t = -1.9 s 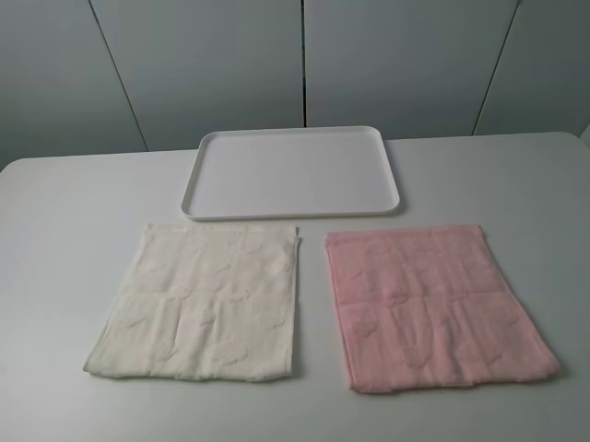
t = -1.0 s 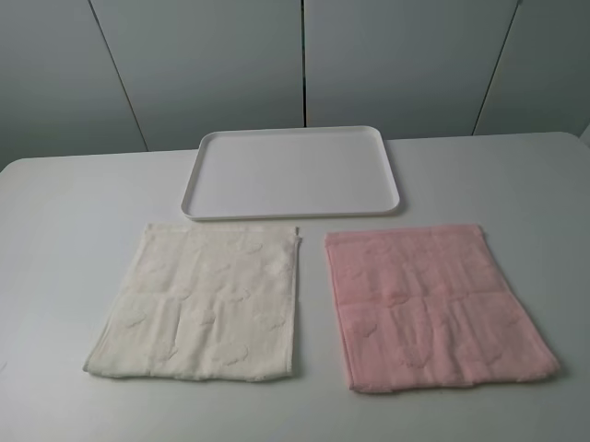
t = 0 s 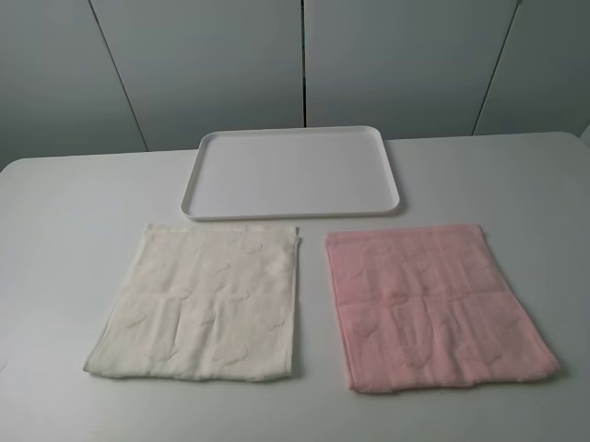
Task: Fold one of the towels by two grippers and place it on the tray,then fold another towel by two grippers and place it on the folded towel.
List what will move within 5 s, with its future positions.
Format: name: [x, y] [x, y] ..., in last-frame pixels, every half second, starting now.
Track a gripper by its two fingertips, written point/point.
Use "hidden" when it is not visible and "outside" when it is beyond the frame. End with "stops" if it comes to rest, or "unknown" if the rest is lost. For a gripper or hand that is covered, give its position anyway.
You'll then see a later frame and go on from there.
left gripper: outside outside outside outside [205, 232]/[213, 219] [286, 300]/[298, 291] [325, 358]/[333, 354] [344, 391]/[350, 387] [360, 396]/[365, 391] stops
right gripper: outside outside outside outside [534, 123]/[541, 143] [539, 146]/[549, 165] [542, 152]/[553, 172] [536, 163]/[547, 182] [529, 173]/[541, 192] [529, 175]/[541, 193] [547, 205]/[562, 222]

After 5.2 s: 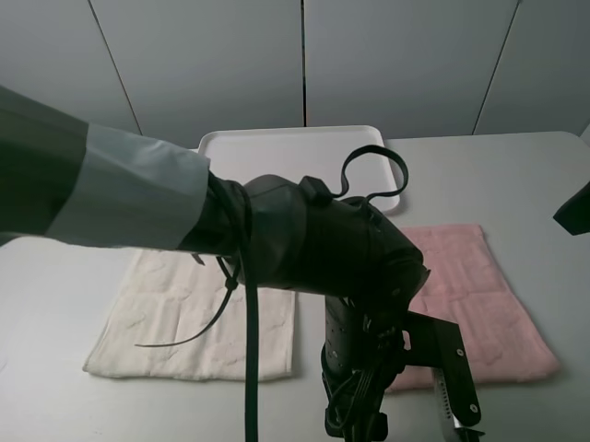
right gripper: [554, 217]/[571, 234] outside outside outside outside outside [580, 370]/[583, 424] [581, 366]/[585, 411] [562, 355]/[564, 394] [541, 347]/[547, 369] [537, 345]/[542, 360]

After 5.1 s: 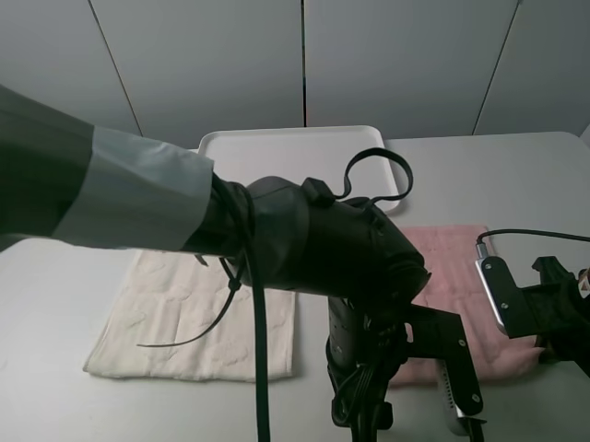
pink towel: [430, 307] [430, 307] [429, 309] [427, 310] [426, 300] [424, 276] [422, 264] [420, 251] [418, 242] [414, 247] [414, 247]
left gripper: [363, 383]/[369, 377] [361, 383]/[366, 377] [359, 383]/[364, 378] [358, 380]/[362, 376] [356, 354]/[360, 351] [349, 308]/[354, 305] [344, 284]/[349, 280] [338, 260]/[344, 256] [332, 238]/[339, 234] [318, 228]/[336, 226] [283, 215]/[335, 232]
right gripper: [537, 345]/[541, 359] [537, 345]/[541, 359] [537, 345]/[541, 359] [534, 346]/[537, 359] [526, 332]/[528, 343] [514, 293]/[516, 302] [494, 264]/[496, 273] [473, 235]/[476, 244] [456, 209]/[461, 219] [456, 199]/[477, 214] [471, 174]/[532, 173]

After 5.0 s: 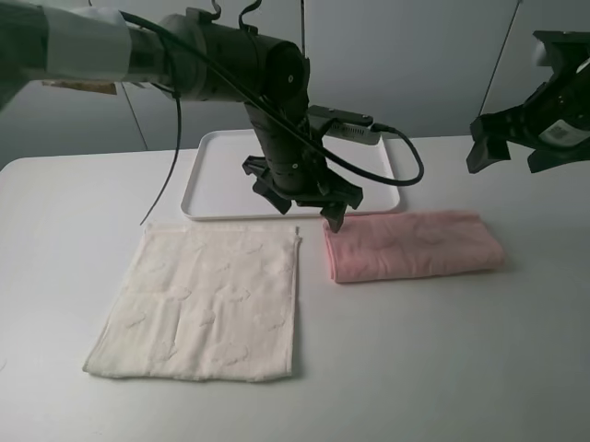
left gripper: [283, 213]/[336, 231] [279, 237]/[335, 247] [278, 249]/[333, 258] [279, 251]/[334, 259] [279, 252]/[333, 259] [277, 252]/[331, 260] stops
right gripper: [471, 171]/[532, 170] [465, 206]/[534, 209] [462, 218]/[529, 219] [459, 228]/[523, 225] [463, 235]/[527, 228] [466, 242]/[529, 233] [471, 242]/[534, 233] [464, 241]/[527, 232] [461, 245]/[522, 234] [464, 248]/[525, 238] [465, 251]/[520, 243]

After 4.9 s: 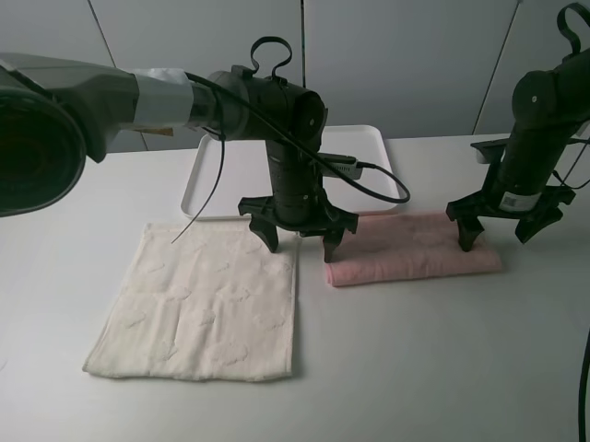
pink towel: [411, 249] [409, 250] [408, 250] [408, 247] [402, 245] [388, 244] [373, 243] [361, 243] [354, 244] [349, 243] [348, 242]
left gripper: [274, 252]/[327, 262] [273, 251]/[326, 262] [273, 250]/[326, 262] [273, 249]/[326, 262] [273, 248]/[325, 261] [270, 248]/[322, 260] [267, 247]/[319, 259] [266, 247]/[317, 257] [267, 247]/[318, 255] [267, 248]/[318, 254] [256, 226]/[306, 230]
right gripper: [466, 250]/[523, 242] [462, 251]/[503, 247] [463, 251]/[475, 246] [463, 240]/[474, 236] [452, 230]/[461, 227] [423, 222]/[430, 222] [394, 213]/[399, 216] [370, 209]/[374, 215] [355, 214]/[360, 220] [344, 216]/[350, 223] [336, 209]/[348, 223]

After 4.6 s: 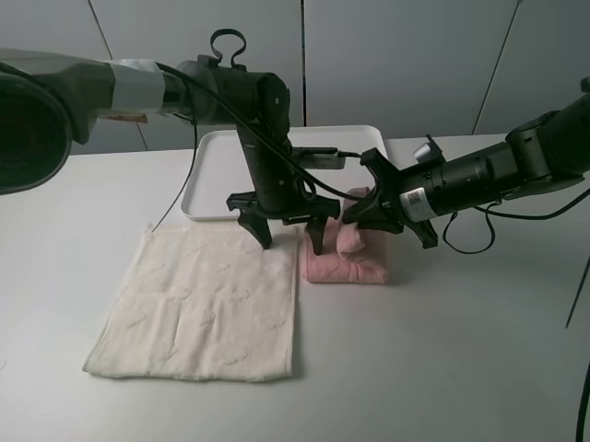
pink towel: [348, 243] [348, 242] [347, 241] [347, 241] [347, 241] [346, 242] [341, 237] [334, 196] [307, 157] [282, 121] [271, 151]
left gripper: [267, 248]/[318, 254] [253, 221]/[302, 224] [240, 193]/[287, 193] [229, 197]/[275, 199] [224, 197]/[270, 201] [223, 196]/[267, 203] [225, 196]/[269, 202] [235, 194]/[278, 195] [236, 180]/[278, 183] [236, 167]/[277, 170] [235, 167]/[276, 170]
right gripper: [343, 216]/[348, 223] [335, 207]/[348, 223] [326, 198]/[348, 223] [356, 190]/[379, 213] [369, 207]/[395, 229] [363, 228]/[386, 245] [359, 231]/[367, 237] [350, 177]/[358, 183] [320, 138]/[327, 143] [292, 102]/[297, 106] [281, 134]/[288, 138]

